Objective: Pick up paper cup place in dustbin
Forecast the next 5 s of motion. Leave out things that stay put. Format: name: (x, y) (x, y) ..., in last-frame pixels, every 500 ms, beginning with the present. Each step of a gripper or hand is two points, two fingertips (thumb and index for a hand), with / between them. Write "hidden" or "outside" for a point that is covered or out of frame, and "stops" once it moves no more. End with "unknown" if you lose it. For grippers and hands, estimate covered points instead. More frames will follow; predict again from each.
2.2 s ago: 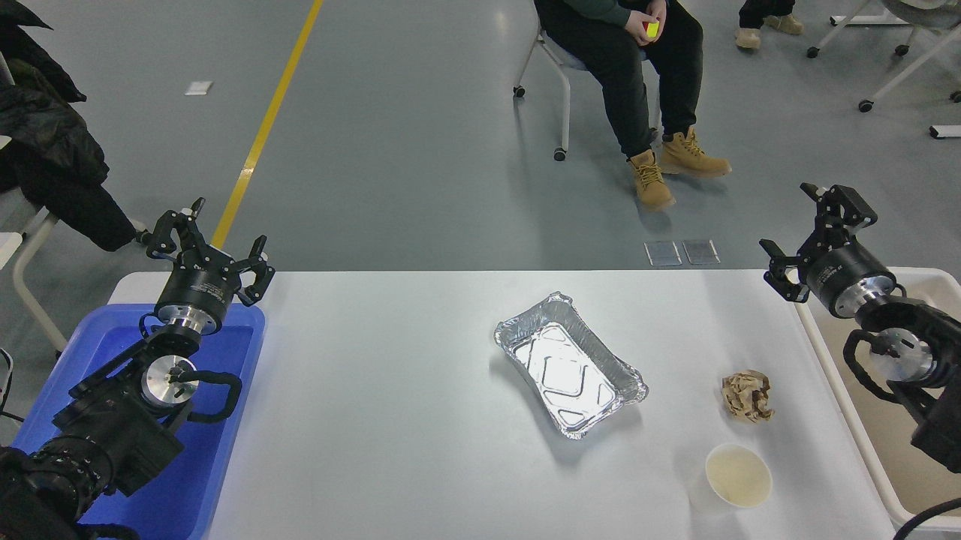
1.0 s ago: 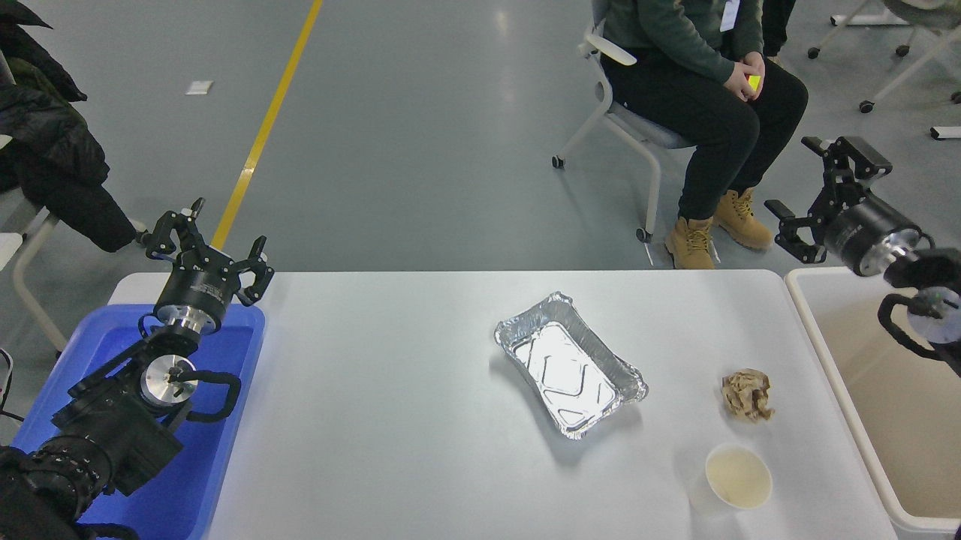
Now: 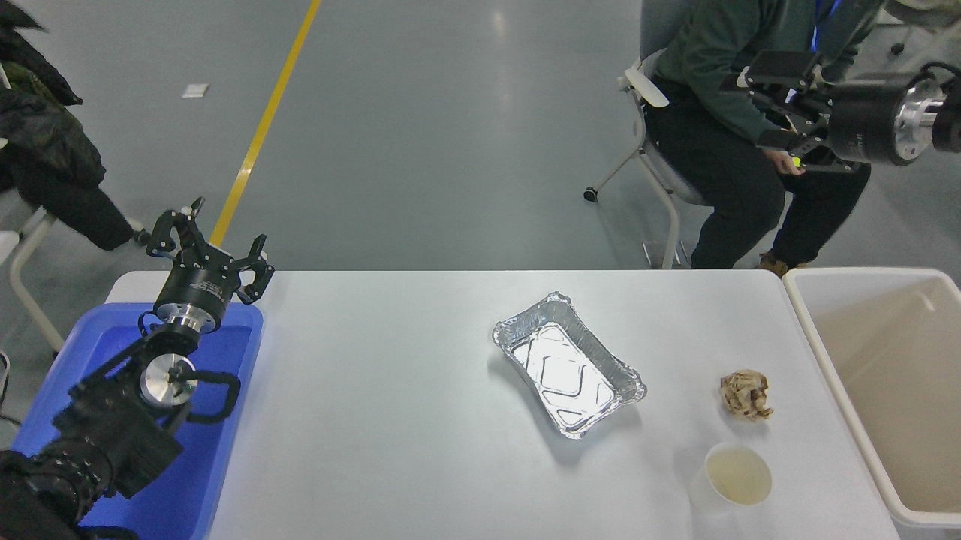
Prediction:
multicoloured puzzle cube: (797, 160) hidden (815, 201) (817, 201) (822, 203) (863, 167) (889, 153) (886, 156) (876, 164) (878, 169) (893, 173)
human hand on the left: (794, 153)/(794, 171) outside (826, 189)/(802, 210) (825, 188)/(799, 209) (829, 190)/(805, 208) (871, 146)/(843, 174) (897, 133)/(866, 155) (891, 140)/(863, 159) (880, 150)/(854, 168) (885, 154)/(857, 172) (902, 160)/(872, 180)
human hand on the right: outside outside (827, 189)/(811, 218) (830, 193)/(808, 219) (835, 197)/(815, 221) (879, 159)/(852, 187) (905, 149)/(874, 172) (903, 153)/(874, 173) (892, 157)/(871, 175) (892, 161)/(874, 182) (910, 172)/(886, 193)
robot's right gripper: (704, 101)/(745, 146) (670, 213)/(734, 226) (714, 297)/(786, 297) (732, 347)/(806, 346) (750, 385)/(823, 379) (751, 410)/(823, 405) (748, 444)/(817, 440) (743, 462)/(808, 458) (742, 471)/(783, 468) (760, 478)/(760, 478) (762, 473)/(762, 473)

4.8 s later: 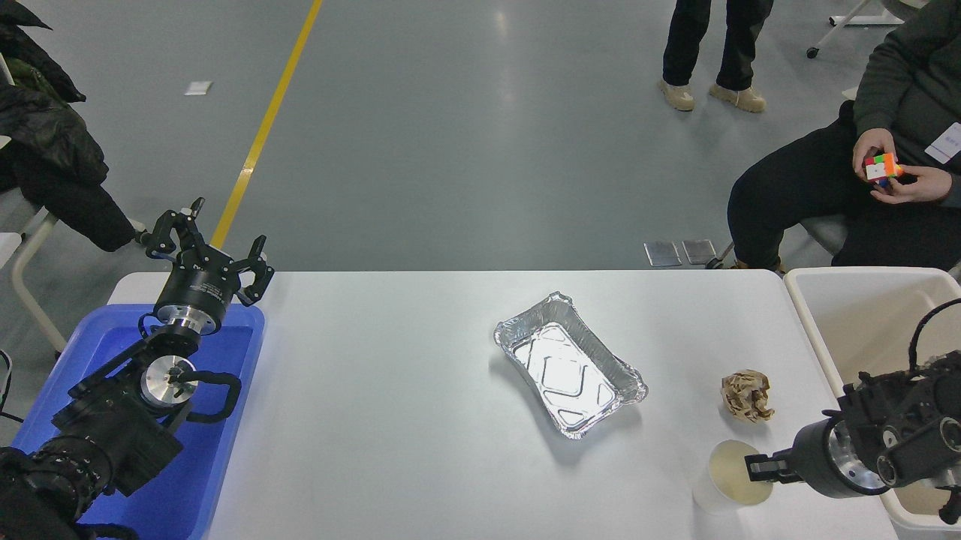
white paper cup: (733, 477) (743, 460) (778, 414) (805, 360) (855, 283) (897, 184) (948, 158) (956, 221) (956, 244) (956, 310) (954, 359)
multicoloured puzzle cube: (881, 170) (907, 179) (919, 188) (926, 182) (923, 180) hidden (919, 189) (926, 186) (919, 190) stops
human hand on the left: (890, 154)/(862, 174) (914, 167)/(885, 188) (925, 173)/(899, 196) (929, 169)/(902, 193) (917, 171)/(905, 199) outside (913, 175)/(896, 195) (920, 173)/(902, 199) (920, 175)/(897, 197) (924, 179)/(893, 203) (922, 179)/(893, 206)
human hand on the right: (898, 168)/(874, 192) (923, 176)/(901, 194) (934, 179)/(920, 197) (945, 178)/(920, 198) (941, 175)/(919, 189) outside (941, 191)/(917, 206) (936, 186)/(917, 200) (940, 185)/(912, 208) (932, 189)/(916, 209) (931, 191)/(917, 206)
robot's right gripper: (761, 476)/(761, 476) (772, 461)/(772, 461) (808, 418)/(808, 418) (847, 362)/(847, 362) (898, 281)/(898, 281) (950, 176)/(950, 176) outside outside outside outside outside

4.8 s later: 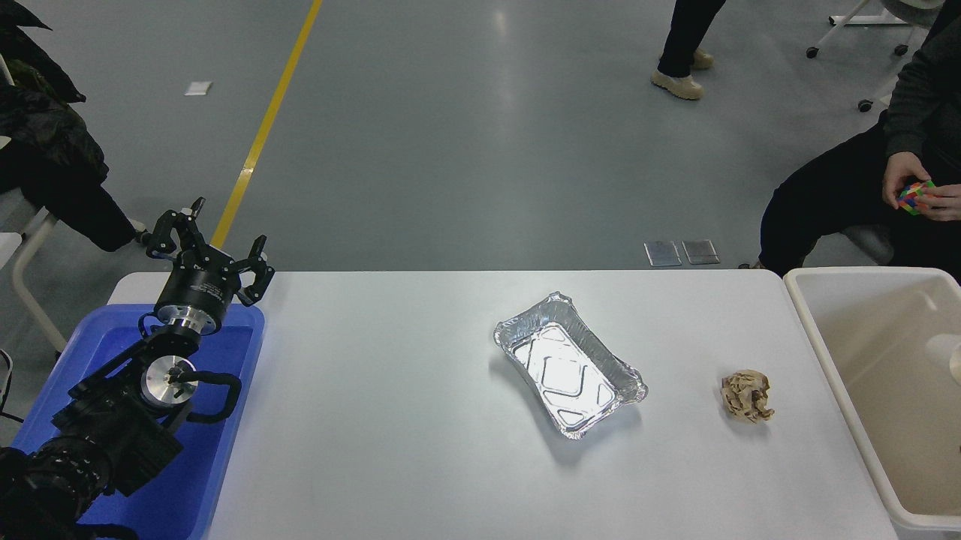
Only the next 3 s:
robot's right gripper: outside outside outside (951, 101)/outside (823, 77)/(879, 114) (701, 149)/(775, 154) (648, 285)/(722, 282)

